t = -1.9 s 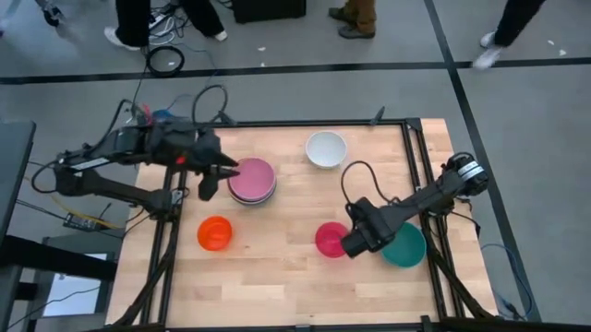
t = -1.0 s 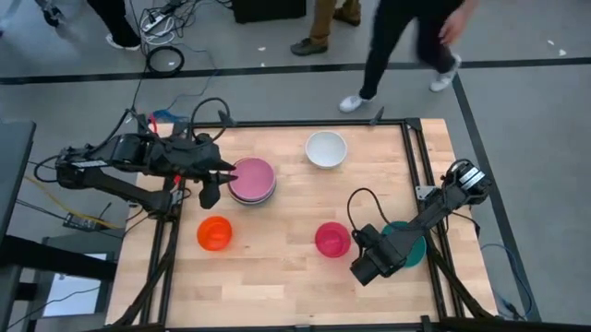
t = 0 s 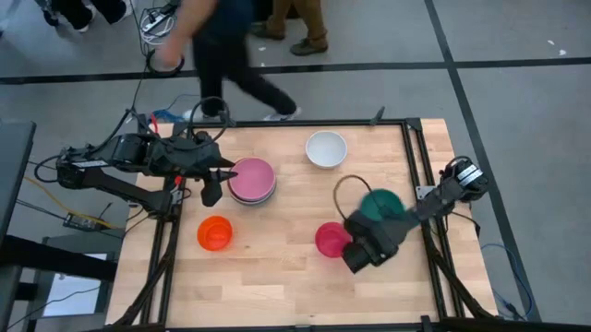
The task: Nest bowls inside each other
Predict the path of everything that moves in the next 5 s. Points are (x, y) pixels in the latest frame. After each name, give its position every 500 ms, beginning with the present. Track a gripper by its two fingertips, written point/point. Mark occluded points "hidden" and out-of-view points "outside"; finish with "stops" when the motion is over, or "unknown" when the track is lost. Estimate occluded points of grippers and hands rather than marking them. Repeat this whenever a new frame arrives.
teal bowl: (381, 210) (314, 176) (271, 158) (263, 166) (255, 175) stops
white bowl: (326, 149) (326, 149) (326, 149) (326, 149) (326, 149) (326, 149) (326, 149) (326, 149) (326, 149) (323, 150) (306, 151)
robot's left gripper: (235, 165)/(237, 173) (226, 167)/(228, 175) (211, 153)/(214, 161) (207, 156)/(210, 163) (210, 160)/(214, 167) (210, 160)/(214, 167) (214, 165)/(217, 171) (240, 179)/(243, 185) stops
robot's right gripper: (365, 229)/(365, 229) (285, 193)/(285, 193) (261, 179)/(261, 179) (256, 188)/(256, 188) (258, 198)/(259, 191) (256, 202)/(258, 193) (281, 169)/(286, 161) (323, 151)/(329, 146) (314, 167)/(320, 161) (314, 170)/(318, 163) (315, 169)/(315, 169)

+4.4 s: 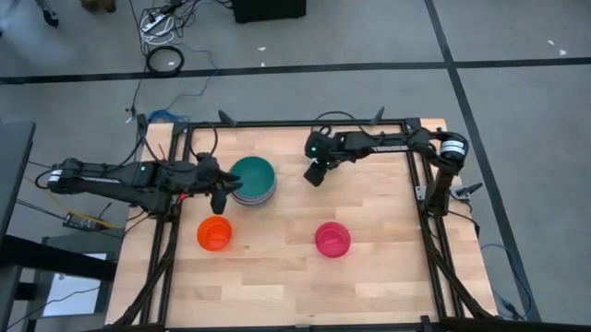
white bowl: (326, 149) (309, 151) (293, 152) (276, 153) (266, 162) (257, 171) (252, 177) stops
robot's left gripper: (241, 178)/(243, 184) (241, 178)/(243, 184) (241, 178)/(243, 184) (241, 170)/(243, 177) (232, 158)/(234, 166) stops
robot's right gripper: (314, 169)/(319, 163) (315, 168)/(315, 168) (304, 169)/(304, 169) (271, 176)/(271, 176) (261, 183)/(261, 183) (252, 190)/(252, 190) (252, 194)/(253, 187) (257, 198)/(259, 191) (262, 200)/(263, 195) (252, 197)/(253, 192) (262, 196)/(263, 193)

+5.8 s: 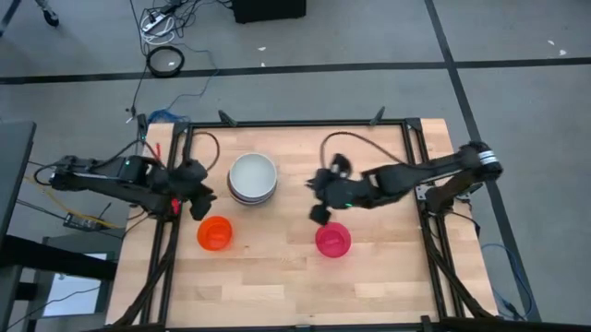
small orange bowl: (214, 233) (214, 233) (214, 233) (214, 233) (214, 233) (214, 233) (224, 234) (240, 217) (249, 189) (251, 180) (252, 180)
robot's left gripper: (214, 192)/(217, 198) (207, 212)/(209, 219) (208, 208)/(210, 216) (207, 210)/(210, 217) (208, 217)/(211, 224) (210, 219)/(213, 225) (220, 221)/(220, 221) (232, 205)/(232, 205) (242, 159)/(242, 159) (247, 165)/(247, 165) (247, 166)/(248, 169)
robot's right gripper: (304, 186)/(304, 184) (325, 199)/(326, 198) (326, 207)/(327, 205) stops

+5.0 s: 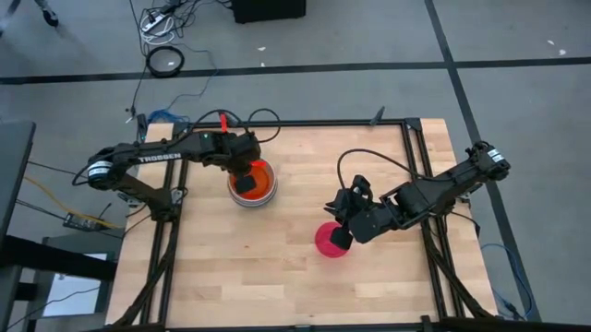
small magenta bowl: (332, 240) (332, 240) (332, 240) (332, 240) (332, 240) (324, 237) (316, 235) (303, 227) (273, 198) (256, 183) (251, 179)
robot's left gripper: (247, 166)/(248, 169) (248, 162)/(249, 166) (252, 162)/(253, 166) (236, 182)/(238, 187) (226, 189)/(227, 194) (225, 195)/(226, 199) (224, 195)/(226, 199) (220, 190)/(221, 195) stops
robot's right gripper: (325, 209)/(326, 207) (326, 209)/(327, 206) (345, 220)/(347, 218) (340, 229)/(347, 221) (341, 231)/(348, 225) (342, 235)/(348, 230) (345, 232)/(346, 232) (310, 215)/(310, 215) (279, 180)/(279, 180) (263, 164)/(263, 164) (261, 165)/(261, 165)

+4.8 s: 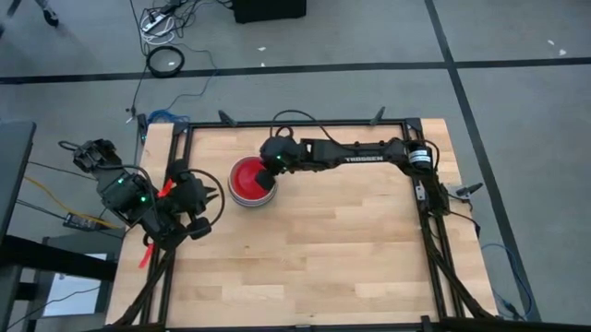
robot's left gripper: (216, 190)/(218, 194) (216, 189)/(218, 193) (216, 187)/(218, 192) (223, 177)/(225, 182) (225, 150)/(225, 157) (228, 122)/(229, 127) (194, 133)/(194, 138) (194, 147)/(194, 152) (197, 157)/(197, 162) (215, 172)/(215, 177) (229, 182)/(229, 186)
robot's right gripper: (261, 163)/(261, 163) (259, 168)/(262, 164) (257, 183)/(260, 175) (281, 240)/(276, 227) (317, 157)/(313, 142) (322, 127)/(319, 114) (351, 143)/(347, 130) (357, 166)/(352, 154) (384, 175)/(380, 163) (371, 188)/(367, 178) (365, 196)/(362, 187)

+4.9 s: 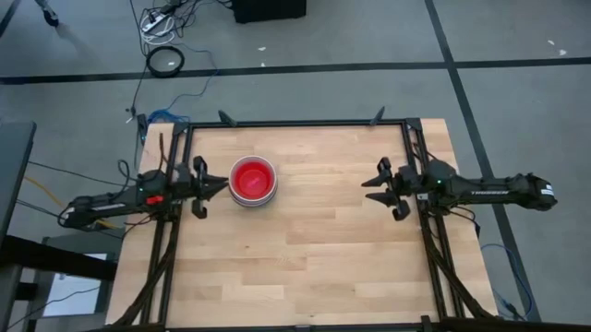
robot's left gripper: (227, 180)/(227, 184) (230, 183)/(230, 187) (230, 183)/(230, 187) (230, 183)/(230, 187) (232, 191)/(232, 195) stops
robot's right gripper: (366, 195)/(363, 185) (372, 194)/(368, 185) (389, 189)/(385, 178) (373, 197)/(370, 188) (369, 201)/(366, 192) (367, 196)/(366, 187) (367, 196)/(365, 187) (368, 201)/(366, 192) (372, 210)/(368, 201) (368, 199)/(366, 190) (368, 199)/(366, 190)

